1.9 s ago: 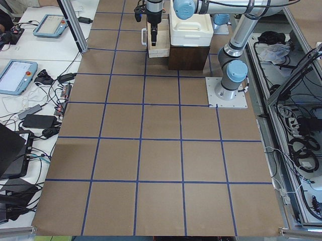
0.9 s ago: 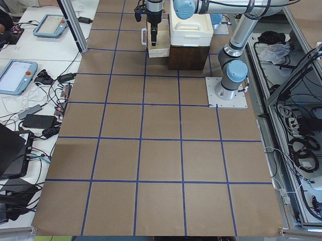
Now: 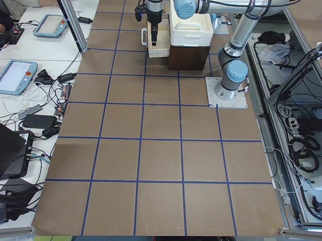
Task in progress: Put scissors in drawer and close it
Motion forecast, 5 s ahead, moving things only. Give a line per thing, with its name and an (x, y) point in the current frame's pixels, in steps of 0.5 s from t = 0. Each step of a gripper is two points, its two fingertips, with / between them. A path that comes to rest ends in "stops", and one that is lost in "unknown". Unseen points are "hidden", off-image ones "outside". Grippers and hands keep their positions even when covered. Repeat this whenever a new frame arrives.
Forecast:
robot's right gripper: outside outside (157, 2)/(166, 2) (158, 4)/(166, 3) (159, 6)/(166, 5) (159, 6)/(165, 5) (160, 7)/(166, 7) (161, 8)/(164, 7) (158, 5)/(162, 5) outside outside

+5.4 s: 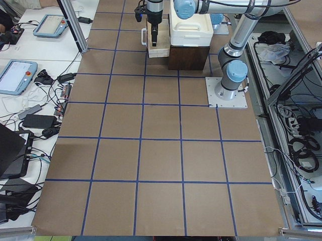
orange-handled scissors: hidden hidden hidden (153, 26) (155, 30) (157, 34) (159, 36) (159, 37) stops
robot's right gripper: outside outside (149, 16)/(154, 16) (150, 27)/(155, 27) (153, 31)/(157, 31) (155, 33)/(159, 33) (156, 35)/(161, 35) (156, 36)/(161, 36) (157, 37)/(162, 37) (157, 38)/(163, 38) (154, 36)/(161, 36)

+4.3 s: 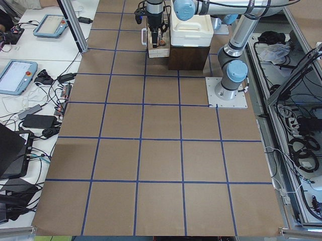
robot's left gripper: (155, 48)/(155, 38) (157, 51)/(156, 40) (156, 51)/(156, 41) (154, 49)/(154, 39) (145, 40)/(146, 30) (135, 38)/(137, 29) (131, 42)/(133, 33) (132, 46)/(133, 37) (136, 46)/(136, 37) (138, 45)/(138, 36) (140, 45)/(140, 37)
robot's right gripper: (157, 38)/(162, 38) (156, 38)/(163, 38) (147, 28)/(154, 29) (141, 9)/(148, 9) outside outside outside outside stops

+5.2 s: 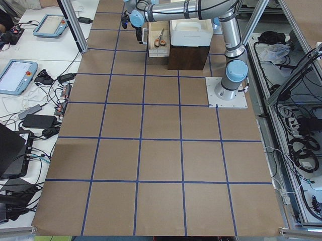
wooden drawer with white handle: (159, 38) (161, 38) (163, 38) (165, 38) (168, 37) (170, 37) (173, 37) (175, 37) (177, 37) stops
robot's left gripper: (141, 44)/(141, 36) (144, 43)/(143, 35) (146, 43)/(145, 35) (149, 44)/(148, 36) (152, 44)/(151, 36) (155, 44)/(153, 36) (158, 44)/(156, 37) (160, 45)/(158, 38) (162, 45)/(160, 38) stops

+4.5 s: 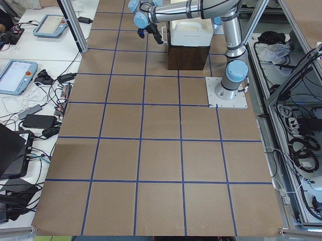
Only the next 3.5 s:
robot's left gripper: (164, 46)/(161, 39) (164, 46)/(162, 39) (155, 42)/(152, 34) (141, 42)/(140, 33) (137, 41)/(137, 31) (138, 46)/(140, 35) (144, 43)/(145, 33) (145, 43)/(146, 32)

